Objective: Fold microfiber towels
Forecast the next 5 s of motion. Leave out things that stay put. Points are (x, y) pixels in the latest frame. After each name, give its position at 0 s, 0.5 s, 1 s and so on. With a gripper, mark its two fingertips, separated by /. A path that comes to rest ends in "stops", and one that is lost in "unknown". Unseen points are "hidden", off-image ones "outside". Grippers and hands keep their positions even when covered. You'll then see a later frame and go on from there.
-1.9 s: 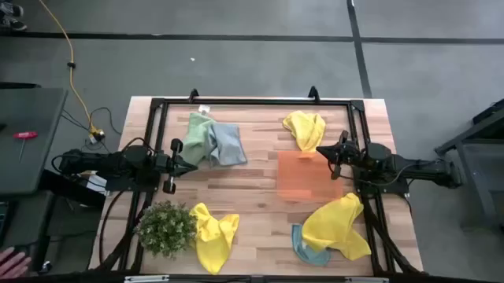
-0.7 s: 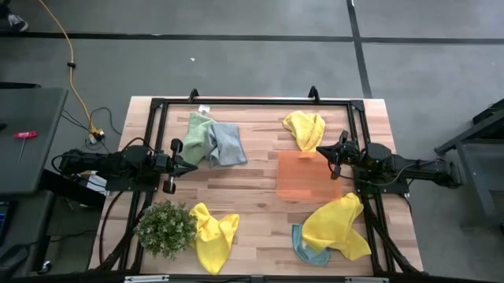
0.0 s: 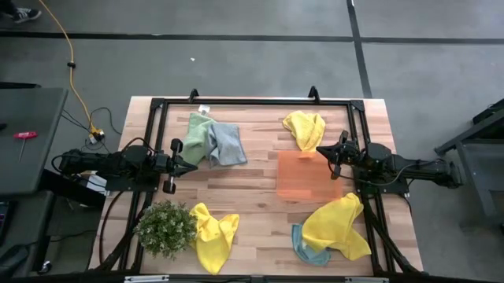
robot's left gripper: (198, 169)/(198, 169) (198, 169)/(198, 169) (198, 169)/(198, 169) (198, 169)/(198, 169) (198, 169)/(198, 169) (175, 149)/(175, 149) (207, 147)/(207, 152) (211, 168)/(214, 178) (206, 161)/(214, 167) (214, 161)/(215, 161) (225, 158)/(225, 158)

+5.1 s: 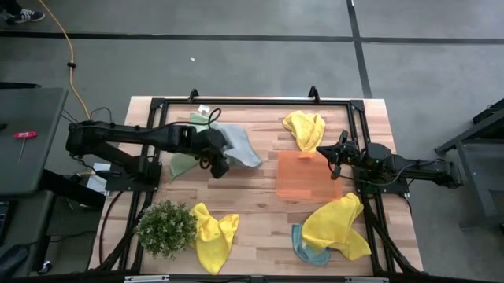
grey-blue towel: (235, 146) (235, 147) (235, 148) (235, 148) (235, 148) (235, 148) (235, 148) (235, 147) (234, 146) (241, 134) (246, 127)
robot's left gripper: (225, 158)/(225, 158) (226, 162)/(226, 162) (228, 164)/(228, 164) (228, 163)/(228, 163) (228, 162)/(228, 162) (228, 163)/(228, 163) (228, 162)/(228, 162) (228, 163)/(228, 163) (227, 161)/(227, 161) (222, 141)/(222, 141) (218, 77)/(218, 77)
robot's right gripper: (316, 148)/(316, 148) (316, 148)/(316, 148) (316, 148)/(316, 148) (327, 128)/(327, 128) (311, 134)/(311, 134) (274, 166)/(275, 158) (261, 172)/(258, 163) (259, 171)/(256, 163) (260, 167)/(260, 167) (261, 142)/(261, 142) (284, 93)/(284, 93)

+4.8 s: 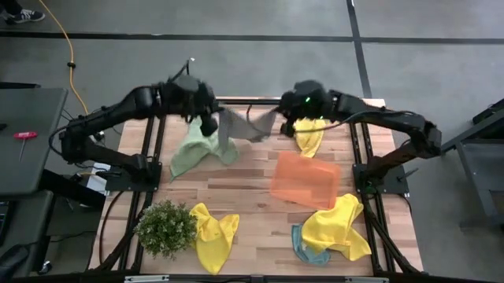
grey-blue towel: (245, 127) (247, 129) (249, 131) (252, 133) (253, 132) (255, 131) (248, 108) (242, 91) (247, 117) (247, 135) (249, 135)
robot's left gripper: (222, 104)/(222, 104) (216, 72)/(216, 72) (221, 122)/(221, 122) (217, 152)/(217, 152) (226, 133)/(226, 133) (224, 133)/(224, 133) (217, 94)/(217, 94) (208, 72)/(208, 72) (215, 119)/(215, 119) (217, 155)/(217, 155) (218, 139)/(218, 139)
robot's right gripper: (276, 108)/(276, 108) (287, 80)/(287, 80) (285, 121)/(285, 121) (282, 146)/(282, 146) (287, 133)/(287, 133) (285, 128)/(285, 128) (280, 93)/(280, 93) (282, 74)/(282, 74) (278, 124)/(278, 124) (280, 141)/(280, 141) (283, 123)/(283, 123)

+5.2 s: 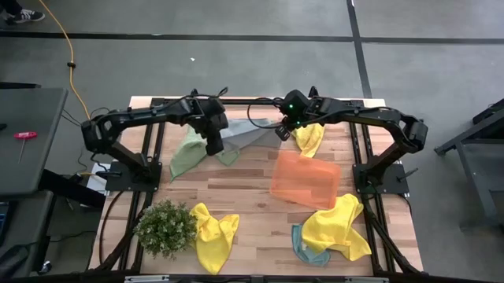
grey-blue towel: (248, 134) (250, 105) (257, 94) (256, 107) (254, 120) (254, 129) (255, 127) stops
robot's left gripper: (221, 141)/(221, 141) (219, 87)/(219, 87) (228, 97)/(228, 97) (228, 135)/(228, 135) (226, 149)/(226, 149) (220, 132)/(220, 132) (223, 127)/(223, 127) (223, 118)/(223, 118) (217, 113)/(218, 115) (222, 113)/(224, 119) (212, 129)/(213, 132)
robot's right gripper: (283, 121)/(283, 121) (289, 84)/(289, 84) (299, 83)/(299, 83) (292, 118)/(292, 118) (292, 139)/(292, 139) (288, 129)/(288, 129) (285, 113)/(285, 113) (286, 111)/(286, 111) (281, 109)/(281, 109) (280, 107)/(286, 104) (288, 103)/(295, 97)

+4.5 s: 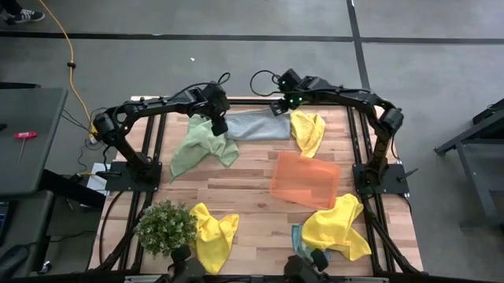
green towel: (202, 145) (196, 143) (190, 141) stops
yellow towel: (306, 130) (306, 130) (306, 130) (306, 131) (308, 132) (328, 136) (333, 136) stops
robot's left gripper: (222, 113)/(224, 119) (212, 129)/(213, 132) (196, 139)/(196, 139) (194, 117)/(194, 117) (229, 122)/(229, 122) (232, 128)/(232, 128) (231, 117)/(232, 118) (227, 113)/(235, 117) (229, 115)/(237, 117) (224, 112)/(233, 114) (223, 114)/(231, 115)
robot's right gripper: (280, 107)/(286, 104) (288, 103)/(295, 97) (288, 111)/(294, 105) (305, 117)/(313, 111) (297, 129)/(303, 127) (333, 133)/(334, 133) (321, 112)/(323, 112) (297, 104)/(303, 103) (292, 107)/(298, 105) stops

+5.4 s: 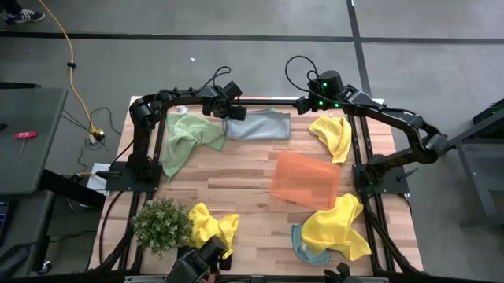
grey-blue towel: (256, 126) (256, 126) (255, 126) (255, 125) (254, 125) (253, 127) (252, 130) (251, 132) (249, 134) stops
robot's left gripper: (226, 115)/(231, 116) (227, 116)/(228, 117) (226, 114)/(226, 114) (225, 112)/(225, 112) (221, 106)/(226, 109) (243, 112)/(249, 116) (245, 118)/(251, 122) (245, 138)/(245, 138) (237, 133)/(237, 133) stops
robot's right gripper: (292, 104)/(298, 103) (293, 104)/(298, 103) (292, 106)/(297, 104) (292, 105)/(297, 104) (292, 106)/(297, 104) (287, 110)/(293, 110) (275, 106)/(281, 105) (288, 112)/(294, 109) (279, 124)/(284, 120) stops

